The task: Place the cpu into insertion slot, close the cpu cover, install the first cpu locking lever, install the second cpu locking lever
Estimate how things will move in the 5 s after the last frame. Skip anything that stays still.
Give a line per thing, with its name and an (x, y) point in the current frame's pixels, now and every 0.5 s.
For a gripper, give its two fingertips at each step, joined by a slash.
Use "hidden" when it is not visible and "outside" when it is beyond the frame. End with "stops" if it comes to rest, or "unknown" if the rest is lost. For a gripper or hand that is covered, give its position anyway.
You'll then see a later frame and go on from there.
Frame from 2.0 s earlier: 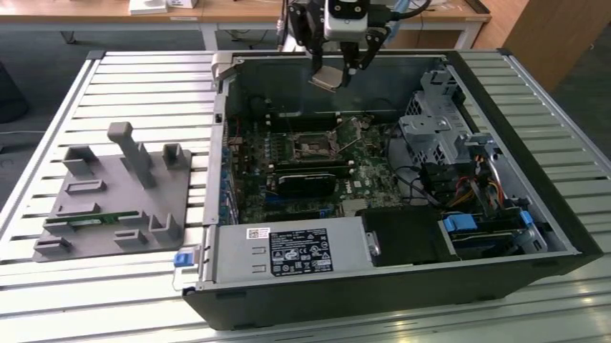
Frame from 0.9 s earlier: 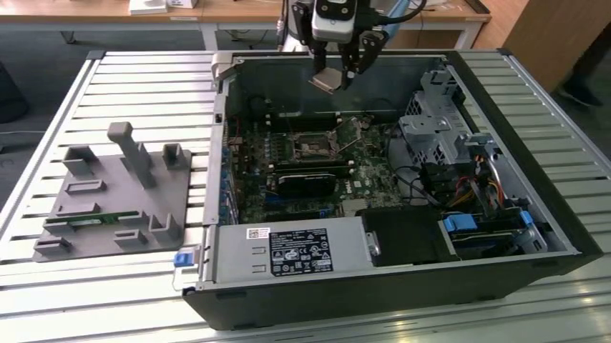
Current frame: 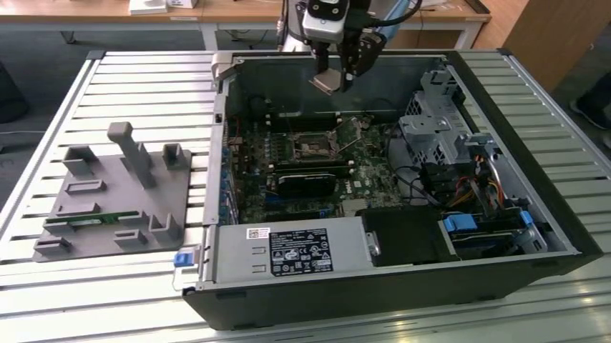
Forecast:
silver CPU chip: (328, 81) (328, 82) (328, 82) (328, 84) (328, 85) (328, 86) (328, 87) (328, 88) (327, 89) (327, 91) (326, 95)
gripper: (343, 97)/(322, 83) (342, 98)/(323, 83) (342, 100)/(324, 84) (341, 101)/(325, 85) (341, 103)/(326, 87) (340, 104)/(326, 88) (339, 106)/(327, 88) (339, 107)/(327, 90) (338, 109)/(328, 91) (336, 110)/(328, 92) (335, 114)/(327, 97)

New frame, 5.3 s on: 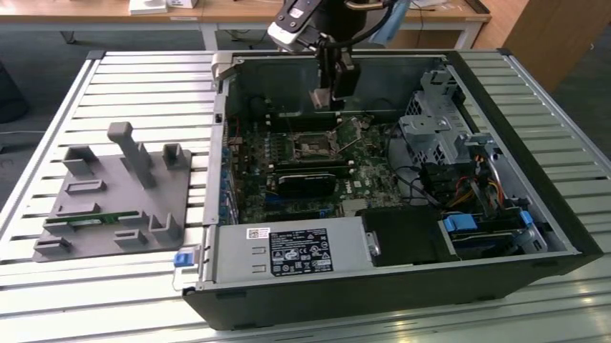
silver CPU chip: (326, 97) (324, 101) (323, 103) (323, 106) (322, 109) (321, 112) (321, 115) (320, 118) (319, 121) (318, 124) (317, 128)
gripper: (334, 116)/(326, 99) (332, 120)/(326, 102) (330, 121)/(325, 104) (329, 124)/(323, 106) (328, 127)/(323, 110) (328, 131)/(322, 113) (327, 133)/(322, 116) (325, 136)/(321, 119) (324, 139)/(320, 122) (321, 142)/(317, 126) (321, 145)/(317, 128)

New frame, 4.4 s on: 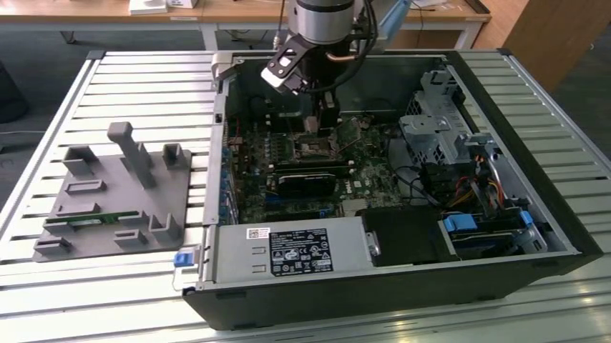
silver CPU chip: (318, 124) (317, 127) (317, 130) (316, 133) (316, 136) (315, 138) (315, 140) stops
gripper: (322, 142)/(317, 125) (321, 144)/(317, 127) (321, 147)/(316, 131) (320, 150)/(316, 134) (319, 153)/(315, 136) (319, 154)/(315, 138) (318, 157)/(314, 140) stops

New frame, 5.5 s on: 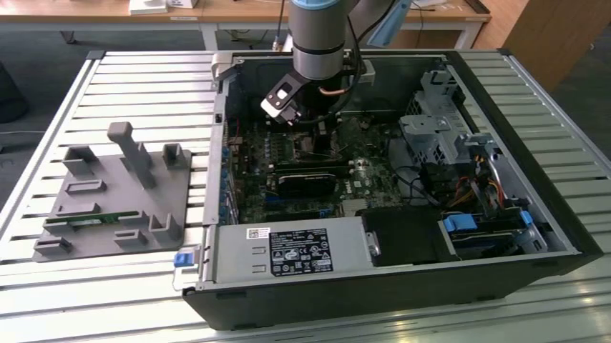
gripper: (317, 162)/(313, 145) (317, 162)/(313, 145) (317, 162)/(313, 144) (317, 162)/(313, 144) (317, 162)/(313, 143) (317, 162)/(313, 143) (317, 161)/(313, 142) (317, 158)/(313, 140) (317, 155)/(314, 140) (316, 150)/(315, 144) (316, 146)/(315, 145)

